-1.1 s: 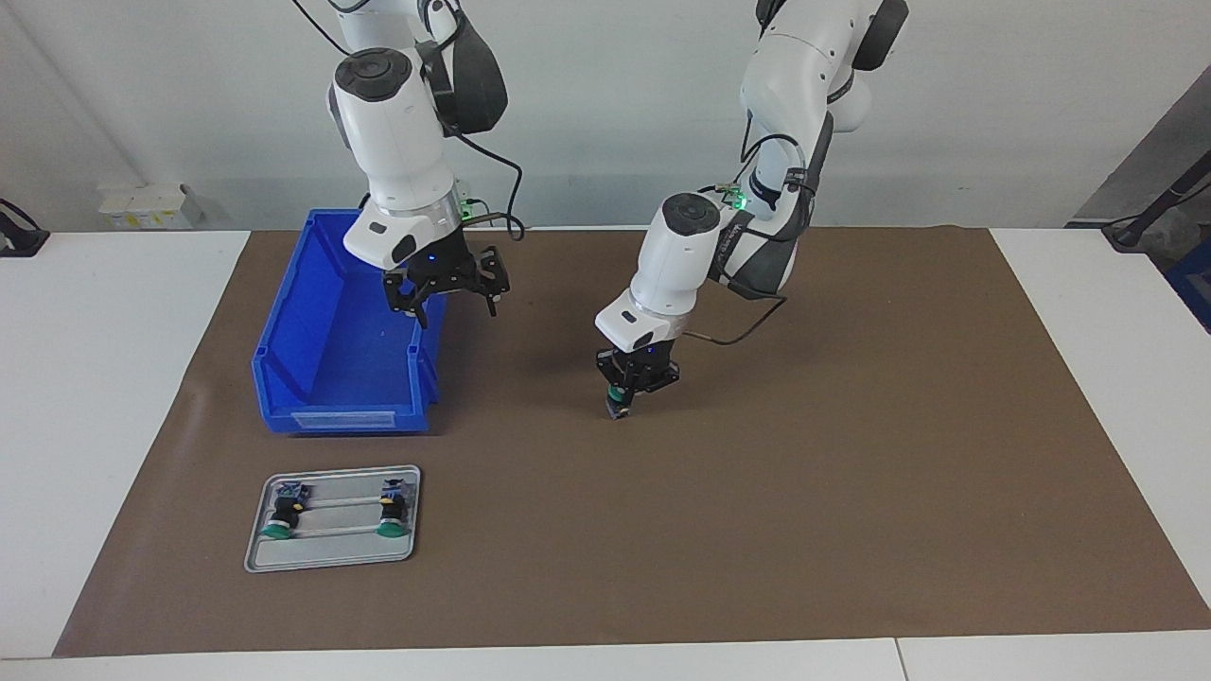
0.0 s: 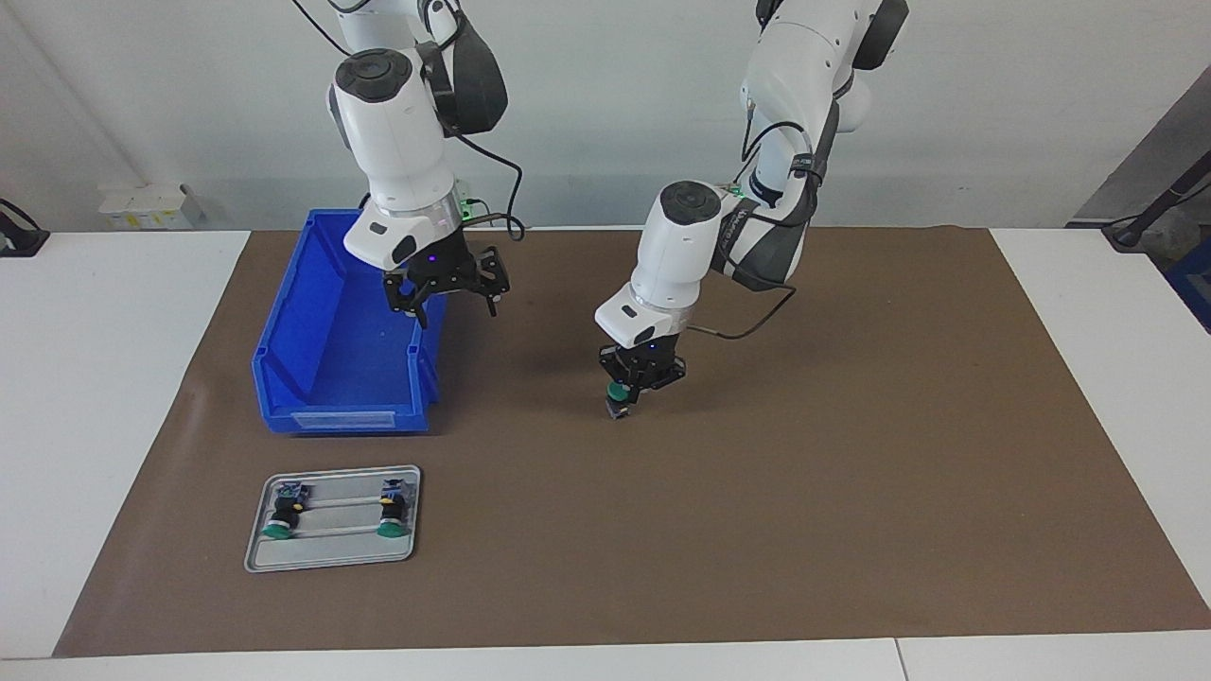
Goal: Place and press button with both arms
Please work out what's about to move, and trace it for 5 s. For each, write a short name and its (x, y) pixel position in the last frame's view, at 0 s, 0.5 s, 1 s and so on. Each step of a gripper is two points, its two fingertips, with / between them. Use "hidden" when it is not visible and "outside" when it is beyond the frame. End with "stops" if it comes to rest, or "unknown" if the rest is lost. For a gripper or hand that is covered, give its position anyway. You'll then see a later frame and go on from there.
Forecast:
green push button: (619, 399) (619, 399) (619, 399) (619, 399) (619, 399) (578, 390) (505, 373) (454, 362) (409, 353) (364, 344) (363, 349)
robot's left gripper: (631, 399)/(632, 399) (731, 368)/(736, 368) (849, 291)/(894, 292) (892, 270)/(960, 269) (846, 280)/(910, 286) (845, 289)/(907, 295) (858, 290)/(920, 294) stops
robot's right gripper: (427, 324)/(490, 313) (468, 336)/(529, 321) (559, 402)/(612, 380) (601, 417)/(646, 393) (602, 409)/(637, 391) (609, 403)/(629, 392) (515, 380)/(542, 372) (356, 353)/(385, 350) (344, 345)/(369, 343) stops

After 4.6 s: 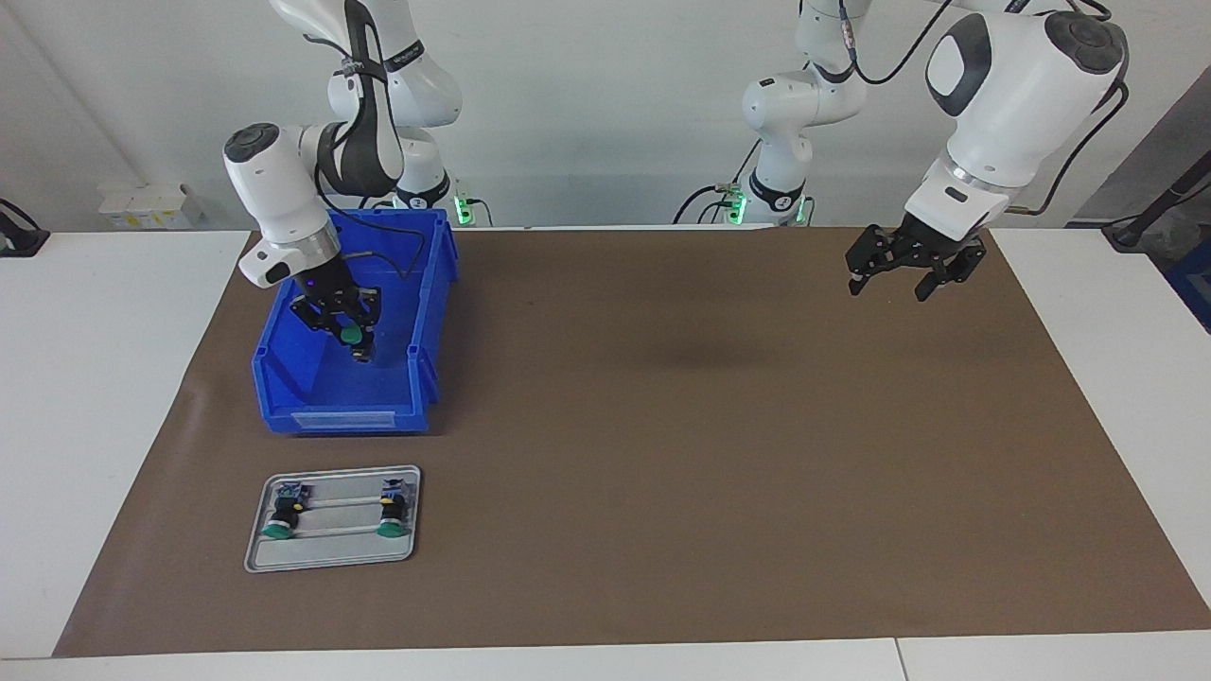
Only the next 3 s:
robot's right gripper: (348, 343)/(370, 341) (351, 348)/(375, 346) (328, 341)/(381, 334) (290, 313)/(351, 308) (247, 264)/(319, 266) (308, 271)/(378, 273) (258, 269)/(332, 269)

